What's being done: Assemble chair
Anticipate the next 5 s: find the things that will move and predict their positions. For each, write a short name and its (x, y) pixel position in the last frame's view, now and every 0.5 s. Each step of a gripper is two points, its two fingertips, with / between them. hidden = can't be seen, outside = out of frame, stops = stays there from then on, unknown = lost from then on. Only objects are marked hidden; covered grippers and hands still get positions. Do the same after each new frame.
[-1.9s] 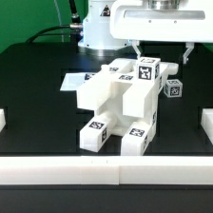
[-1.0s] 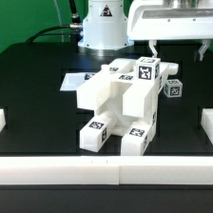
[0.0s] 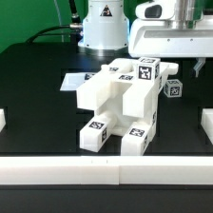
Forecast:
white tagged cube nut: (173, 89) (173, 89) (172, 88) (169, 70) (166, 47) (158, 37) (144, 35) (131, 37) (119, 39) (111, 44) (103, 51)
gripper: (161, 78)/(191, 78) (157, 84)/(187, 84) (165, 87)/(178, 88) (166, 83)/(179, 83) (167, 47)/(181, 46) (158, 40)/(173, 39) (129, 37)/(144, 35) (126, 38)/(142, 37) (107, 40)/(124, 38) (94, 45)/(112, 43) (93, 53)/(110, 52)

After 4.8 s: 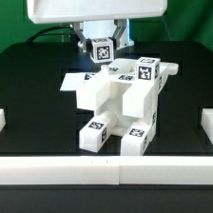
white chair assembly: (125, 101) (125, 101) (125, 101) (125, 101) (125, 101) (125, 101) (124, 102) (124, 103) (123, 104) stops
white tagged cube nut: (102, 50) (104, 53) (105, 57) (105, 61) (105, 61) (105, 61) (104, 62) (103, 62) (103, 62) (105, 62) (105, 63)
gripper: (91, 51)/(109, 49) (94, 54)/(112, 53) (94, 57)/(112, 56) (94, 62)/(112, 60) (94, 62)/(111, 60) (94, 62)/(111, 60) (94, 62)/(112, 61) (95, 61)/(112, 61) (97, 60)/(113, 62) (93, 59)/(119, 63) (86, 60)/(126, 62)

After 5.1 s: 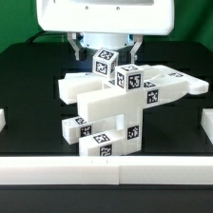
white chair assembly: (123, 105) (123, 105) (123, 105) (123, 105) (120, 105) (116, 105) (113, 104) (112, 104) stops
white tagged cube nut: (105, 63) (105, 63) (105, 63) (105, 63) (103, 61) (98, 61) (92, 62) (90, 63) (88, 63) stops
gripper: (86, 60)/(126, 62) (85, 62)/(125, 60) (88, 65)/(122, 59) (90, 66)/(114, 58) (94, 64)/(105, 60) (85, 64)/(97, 60) (80, 64)/(96, 62) (79, 64)/(97, 64) (81, 64)/(99, 65) (84, 63)/(99, 65) (88, 63)/(99, 66)

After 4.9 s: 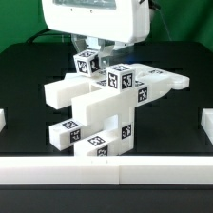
gripper: (87, 63)/(99, 66) (82, 61)/(108, 67) (76, 62)/(114, 65) (76, 65)/(117, 63) (73, 67)/(111, 62) (71, 67)/(102, 61) (77, 66)/(93, 62) (78, 65)/(93, 63) (79, 65)/(97, 65) (84, 64)/(100, 66) (79, 63)/(111, 67)

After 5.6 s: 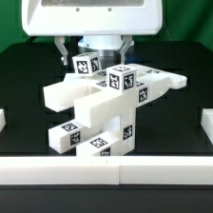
gripper: (73, 64)/(114, 63) (71, 67)/(107, 61) (70, 68)/(98, 60) (78, 66)/(91, 63) (77, 66)/(95, 65) (81, 65)/(99, 66) (81, 65)/(103, 67) (70, 66)/(112, 66) (66, 67)/(105, 64) (67, 69)/(99, 63) (70, 68)/(92, 63)

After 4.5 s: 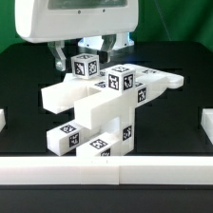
white chair assembly: (110, 106) (110, 106) (108, 106) (107, 105) (104, 105) (103, 105) stops
white tagged cube nut: (85, 66) (86, 66) (85, 67) (83, 67) (79, 68) stops
gripper: (67, 69)/(99, 63) (70, 68)/(92, 63) (74, 66)/(89, 64) (73, 67)/(91, 66) (76, 66)/(93, 67) (79, 67)/(93, 69) (84, 67)/(92, 70) (75, 66)/(100, 71) (69, 68)/(104, 70) (59, 68)/(101, 68) (55, 69)/(95, 66)

